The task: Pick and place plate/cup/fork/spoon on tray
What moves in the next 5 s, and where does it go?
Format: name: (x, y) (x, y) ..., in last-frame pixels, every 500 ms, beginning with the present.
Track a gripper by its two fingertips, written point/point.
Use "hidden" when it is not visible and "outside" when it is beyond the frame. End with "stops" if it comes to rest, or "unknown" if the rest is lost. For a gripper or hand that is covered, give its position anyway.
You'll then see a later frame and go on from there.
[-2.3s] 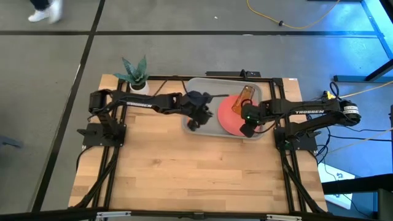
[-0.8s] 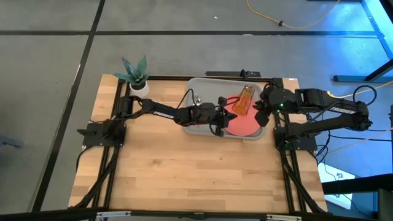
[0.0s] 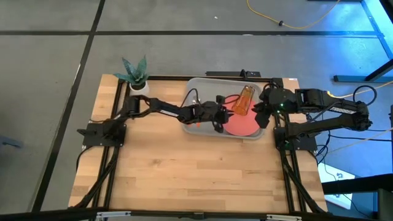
robot's left gripper: (234, 111)/(234, 113) (236, 110)/(236, 112) (236, 109)/(236, 110) (237, 107)/(237, 109) (237, 107)/(237, 109) (237, 107)/(237, 108) (237, 107)/(237, 108) (236, 108)/(236, 109) (238, 107)/(237, 109) (241, 105)/(241, 107) (244, 107)/(243, 108)

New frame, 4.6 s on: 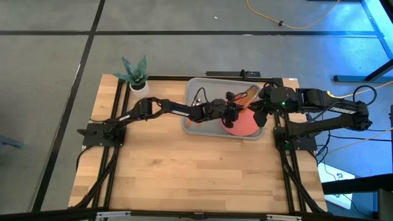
robot's left gripper: (244, 106)/(244, 108) (243, 105)/(243, 107) (243, 102)/(243, 104) (240, 99)/(240, 100) (232, 102)/(231, 104) (236, 101)/(235, 102) stops

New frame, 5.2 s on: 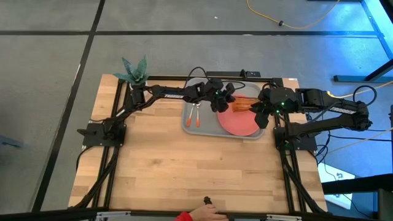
robot's left gripper: (235, 100)/(234, 101) (235, 100)/(234, 101) (236, 101)/(235, 102) (238, 98)/(238, 99) (238, 101)/(237, 102) (237, 103)/(236, 103) (238, 104)/(237, 105) (240, 95)/(239, 96) (233, 86)/(233, 88) (226, 94)/(226, 96) (220, 99)/(220, 101)
robot's right gripper: (249, 109)/(251, 106) (249, 109)/(251, 106) (249, 108)/(251, 105) (249, 108)/(251, 105) (249, 108)/(251, 105) (249, 108)/(251, 105) (249, 108)/(251, 105) (249, 108)/(251, 105) (251, 106)/(253, 103) (247, 103)/(249, 101) (245, 94)/(247, 92)

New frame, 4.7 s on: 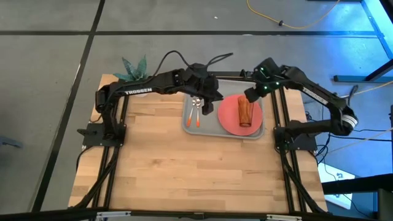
translucent orange cup: (246, 111) (246, 111) (245, 111) (245, 111) (245, 111) (247, 112) (250, 115) (251, 119) (253, 122) (248, 119) (239, 107)
robot's right gripper: (246, 98)/(248, 97) (247, 91)/(249, 90) (244, 95)/(246, 95) (243, 94)/(245, 93) (244, 97)/(246, 96) (244, 98)/(245, 97) (245, 98)/(247, 97) (247, 103)/(249, 102) (250, 110)/(251, 109) (251, 107)/(251, 107) (244, 90)/(244, 90)

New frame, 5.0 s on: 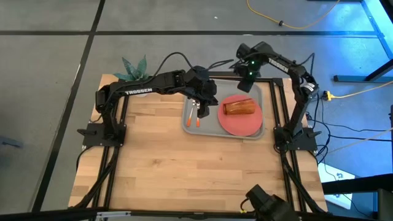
translucent orange cup: (239, 107) (240, 109) (241, 113) (242, 119) (242, 117) (239, 115) (240, 110) (241, 106) (247, 106) (250, 108) (240, 107)
robot's right gripper: (244, 90)/(244, 90) (251, 91)/(251, 91) (256, 108)/(256, 107) (257, 112)/(259, 112) (260, 116)/(262, 116) (253, 117)/(255, 117) (250, 114)/(252, 114) (250, 112)/(250, 112) (261, 101)/(261, 101) (264, 90)/(264, 90) (259, 95)/(260, 94)

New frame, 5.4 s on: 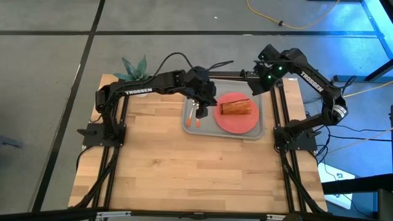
robot's right gripper: (253, 95)/(255, 95) (256, 104)/(258, 104) (250, 107)/(251, 107) (252, 102)/(254, 103) (250, 105)/(252, 105) (250, 104)/(251, 105) (251, 97)/(252, 97) (246, 100)/(248, 100) (245, 97)/(246, 97) (242, 102)/(244, 102) (237, 105)/(237, 104)

